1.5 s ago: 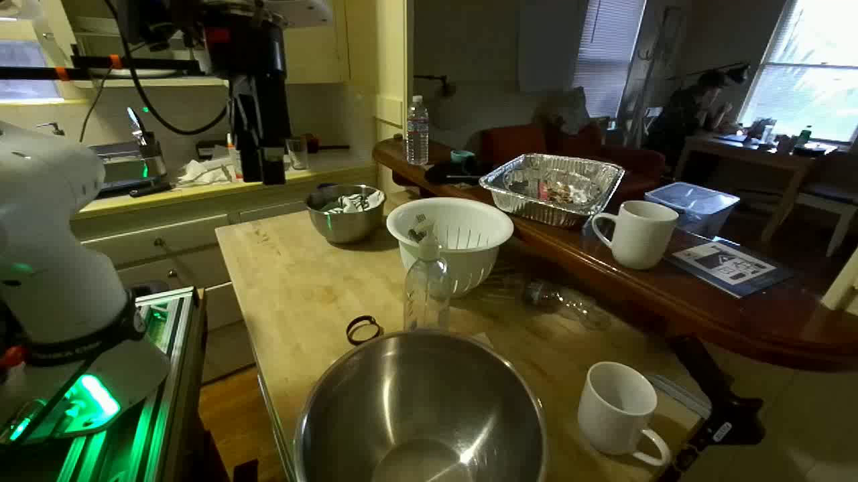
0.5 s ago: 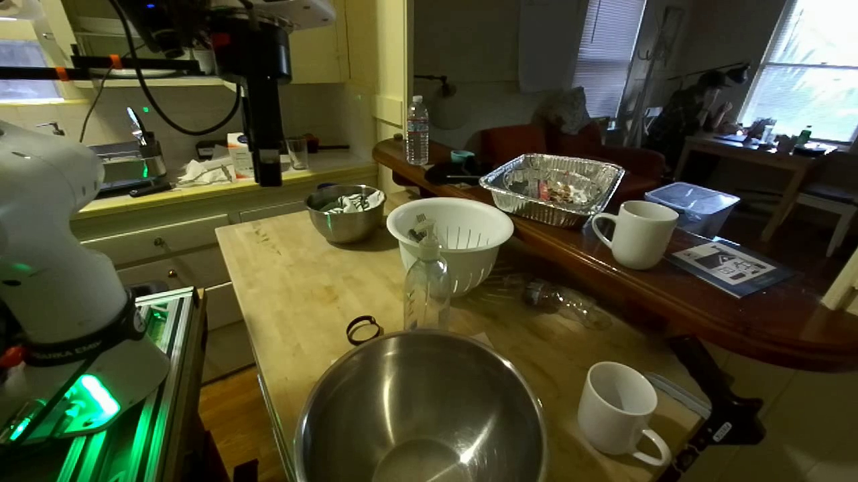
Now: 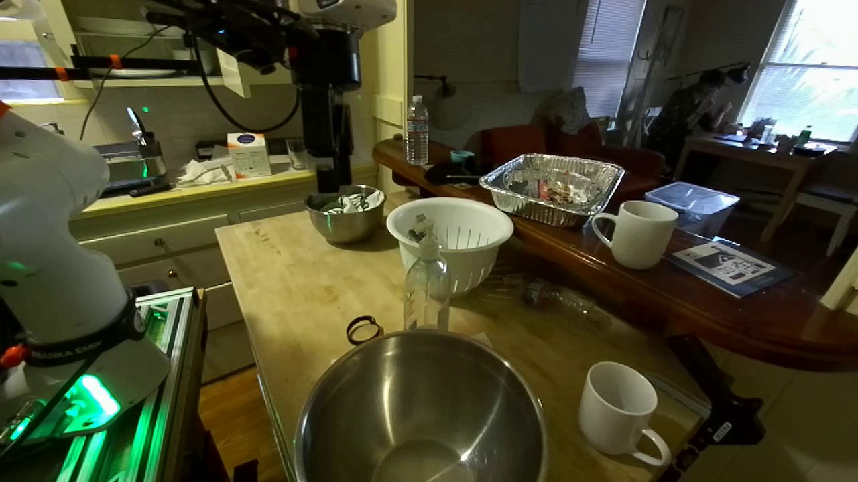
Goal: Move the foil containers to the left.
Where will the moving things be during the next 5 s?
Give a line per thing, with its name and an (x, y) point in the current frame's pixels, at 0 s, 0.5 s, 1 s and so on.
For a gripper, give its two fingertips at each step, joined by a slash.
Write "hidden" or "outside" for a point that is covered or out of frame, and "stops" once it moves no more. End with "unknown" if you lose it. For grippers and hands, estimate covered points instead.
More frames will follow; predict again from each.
gripper: (332, 193)/(344, 187) (400, 157)/(422, 150) (401, 153)/(426, 147) (425, 158)/(459, 150) (468, 189)/(495, 178) (482, 192)/(507, 179) (511, 216)/(533, 198) (527, 194)/(545, 175) (516, 205)/(533, 186) (517, 213)/(528, 199) (524, 208)/(527, 204)

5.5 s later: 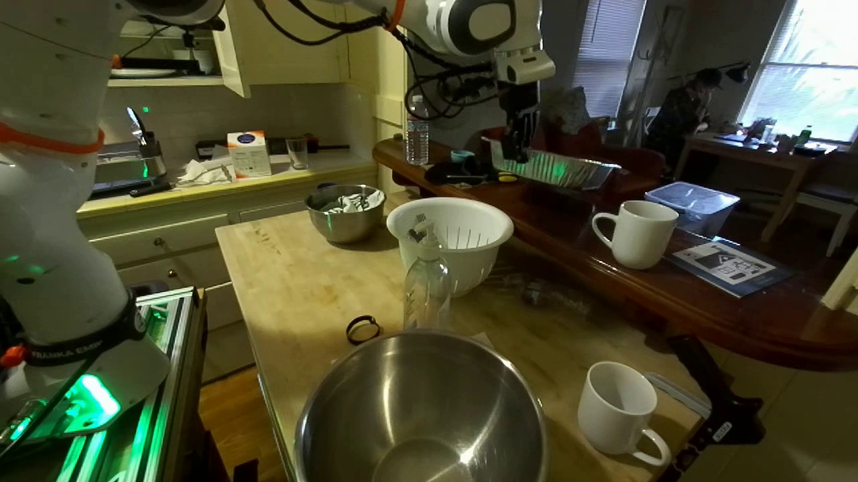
aluminum foil container: (548, 165) (550, 108) (540, 78) (526, 61) (493, 43) (463, 32) (442, 29) (444, 25) stops
gripper: (522, 168)/(525, 165) (520, 112)/(522, 109) (510, 86)/(512, 83) (509, 74)/(511, 71) (479, 53)/(480, 50) (456, 42)/(456, 40) (436, 40)/(436, 37) (444, 37)/(443, 34) (432, 33)/(432, 29) (430, 44)/(430, 40) (428, 50)/(428, 46)

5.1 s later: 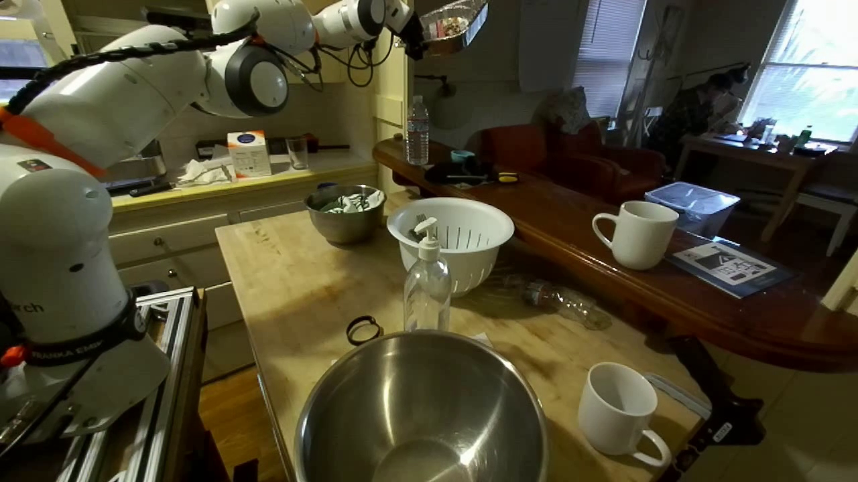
aluminum foil container: (449, 24) (451, 27) (461, 51) (454, 66) (450, 94) (446, 116) (440, 131) (434, 137) stops
gripper: (428, 51)/(428, 47) (429, 52)/(429, 48) (437, 80)/(437, 76) (428, 89)/(428, 85) (423, 110)/(424, 107) (419, 122)/(421, 119) (413, 134)/(415, 131) (403, 141)/(405, 139) (396, 146)/(403, 140) (398, 136)/(411, 121) (404, 93)/(413, 75)

